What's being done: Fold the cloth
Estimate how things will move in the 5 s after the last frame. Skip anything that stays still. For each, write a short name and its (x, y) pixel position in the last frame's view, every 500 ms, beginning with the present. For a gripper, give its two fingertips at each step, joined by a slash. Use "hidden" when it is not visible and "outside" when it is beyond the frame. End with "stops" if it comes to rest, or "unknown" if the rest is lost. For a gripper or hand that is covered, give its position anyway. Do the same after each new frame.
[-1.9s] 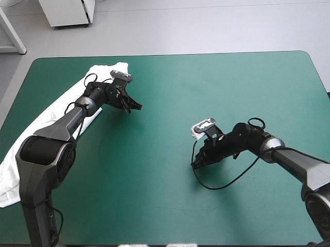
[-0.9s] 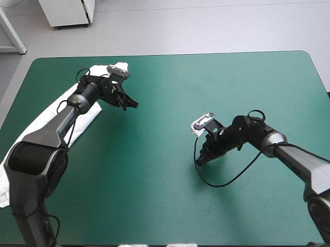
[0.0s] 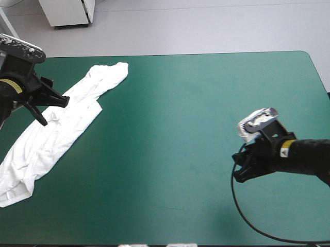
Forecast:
white T-shirt: (60, 129) (60, 129) (60, 129) (60, 129) (70, 127) (111, 128) (149, 146) (178, 158) stops
left gripper: (53, 83)/(51, 81) (63, 95)/(53, 92) (68, 103)/(53, 101) (73, 112)/(57, 110) (84, 112)/(82, 111) (138, 121)/(136, 120) (172, 140)/(170, 138) (190, 152)/(186, 149) (152, 140)/(140, 134) (116, 130)/(97, 120) (116, 137)/(103, 130)
right gripper: (234, 158)/(236, 156) (258, 154)/(260, 151) (266, 149)/(268, 146) (264, 147)/(266, 144) (264, 144)/(266, 141) (263, 144)/(265, 141) (262, 144)/(264, 141) (260, 144)/(262, 141) (257, 143)/(259, 140) (253, 141)/(256, 138) (246, 135)/(252, 130)

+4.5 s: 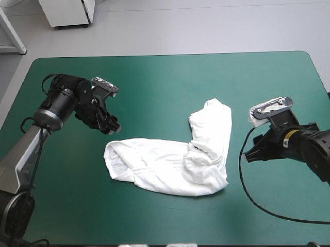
white T-shirt: (178, 158) (178, 158) (178, 158) (178, 157) (178, 157) (178, 157) (177, 147) (160, 108) (168, 118) (180, 136) (189, 149)
left gripper: (116, 130)/(96, 120) (116, 136)/(103, 129) (116, 143)/(109, 139) (116, 148)/(114, 146) (116, 148)/(114, 147) (116, 148)/(114, 147) (108, 121)/(105, 119) (58, 88)/(55, 86) (68, 93)/(65, 90) (87, 103)/(84, 101) (108, 111)/(105, 110)
right gripper: (254, 142)/(256, 138) (246, 135)/(252, 130) (239, 129)/(249, 122) (232, 123)/(244, 115) (226, 118)/(237, 112) (224, 115)/(229, 113) (238, 104)/(240, 102) (283, 64)/(285, 62) (276, 67)/(278, 64) (260, 76)/(263, 73) (242, 84)/(245, 83)

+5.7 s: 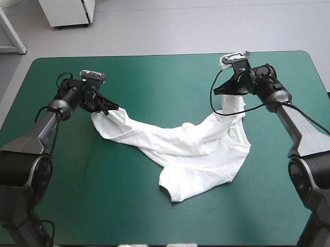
white T-shirt: (187, 147) (187, 144) (187, 144) (187, 144) (187, 144) (187, 144) (187, 144) (187, 144) (186, 144) (186, 144) (184, 140)
left gripper: (107, 111)/(104, 110) (109, 106)/(93, 103) (97, 90)/(77, 86) (101, 96)/(72, 83) (114, 106)/(86, 91) (114, 110)/(88, 96) (112, 115)/(90, 105) (110, 120)/(92, 113) (106, 123)/(95, 119) (101, 122)/(98, 121) (92, 108)/(90, 107)
right gripper: (229, 94)/(232, 93) (227, 98)/(241, 94) (245, 96)/(263, 90) (248, 139)/(264, 133) (240, 146)/(257, 143) (239, 148)/(255, 147) (239, 149)/(250, 147) (239, 149)/(246, 147) (239, 150)/(243, 148) (239, 150)/(242, 148) (244, 131)/(246, 129)

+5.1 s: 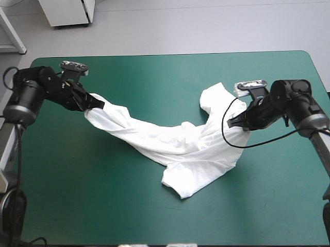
white T-shirt: (184, 139) (179, 142) (175, 145) (175, 178) (202, 178) (204, 165) (203, 158) stops
left gripper: (91, 107)/(89, 105) (59, 103)/(56, 100) (26, 99)/(23, 95) (21, 134)/(21, 130) (77, 156)/(74, 154) (95, 130)/(93, 129) (101, 108)/(93, 106) (97, 103)/(79, 99) (90, 127)/(73, 119) (101, 126)/(87, 120) (108, 116)/(96, 114)
right gripper: (244, 129)/(247, 127) (275, 118)/(277, 115) (305, 107)/(308, 103) (301, 125)/(303, 121) (252, 130)/(255, 128) (229, 109)/(231, 108) (227, 96)/(234, 94) (245, 103)/(262, 96) (270, 162)/(289, 149) (269, 174)/(288, 160) (267, 176)/(286, 162)

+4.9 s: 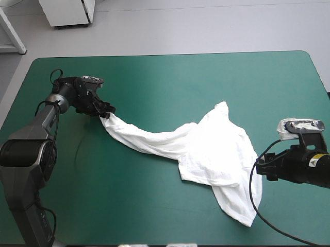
white T-shirt: (203, 158) (203, 158) (202, 157) (201, 157) (201, 156) (199, 155) (170, 135) (171, 124) (182, 126) (175, 159) (173, 146)
left gripper: (109, 116)/(95, 114) (106, 117)/(101, 116) (100, 108)/(97, 107) (97, 104)/(94, 103) (96, 103)/(94, 102) (93, 100)/(91, 99) (81, 92)/(79, 91) outside outside outside (75, 86)/(72, 85)
right gripper: (268, 174)/(287, 160) (263, 195)/(276, 182) (258, 211)/(269, 198) (254, 207)/(267, 202) (245, 207)/(259, 201) (242, 207)/(248, 204) (244, 144)/(247, 141) outside outside outside (237, 72)/(240, 69)

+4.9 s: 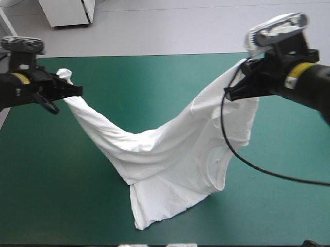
white T-shirt: (174, 147) (170, 144) (171, 142) (171, 141) (171, 141) (171, 141) (171, 141) (171, 141) (170, 139) stops
left gripper: (69, 86)/(66, 85) (103, 86)/(100, 85) (119, 91)/(103, 89) (124, 80)/(104, 74) (131, 161)/(110, 147) (135, 178)/(119, 166) (140, 195)/(127, 185) (144, 211)/(136, 204) (144, 202)/(138, 197) (143, 193)/(139, 190) (143, 188)/(140, 186)
right gripper: (242, 70)/(245, 67) (215, 82)/(218, 80) (212, 87)/(225, 84) (246, 74)/(262, 71) (261, 80)/(277, 73) (255, 92)/(270, 85) (248, 103)/(264, 97) (242, 114)/(257, 109) (235, 112)/(245, 108) (227, 109)/(233, 107) (223, 108)/(226, 107)

